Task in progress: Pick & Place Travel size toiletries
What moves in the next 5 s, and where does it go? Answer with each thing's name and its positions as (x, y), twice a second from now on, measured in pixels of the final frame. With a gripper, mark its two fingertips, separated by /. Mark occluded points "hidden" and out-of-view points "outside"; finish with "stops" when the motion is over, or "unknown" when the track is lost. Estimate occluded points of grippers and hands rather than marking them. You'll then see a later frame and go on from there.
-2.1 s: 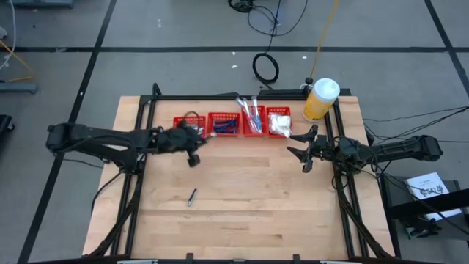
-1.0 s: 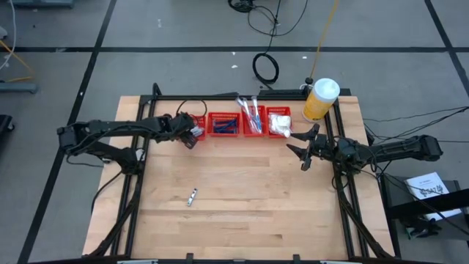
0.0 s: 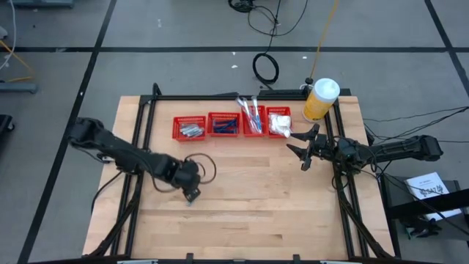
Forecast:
silver nail clipper: (192, 197) hidden hidden hidden hidden (188, 124) (190, 128) stops
robot's left gripper: (188, 180)/(193, 187) (186, 196)/(193, 202) (188, 196)/(189, 197) (206, 176)/(206, 177) (196, 134)/(196, 135) (188, 125)/(190, 126) (183, 122)/(190, 127) (165, 114)/(173, 123) (172, 130)/(176, 141) (178, 136)/(181, 147) (179, 137)/(182, 148)
robot's right gripper: (287, 144)/(290, 135) (287, 144)/(290, 135) (287, 144)/(290, 135) (287, 144)/(290, 135) (287, 144)/(290, 135) (287, 144)/(290, 135) (287, 144)/(290, 134) (290, 142)/(293, 132) (294, 142)/(296, 133) (298, 152)/(298, 141) (295, 150)/(297, 140)

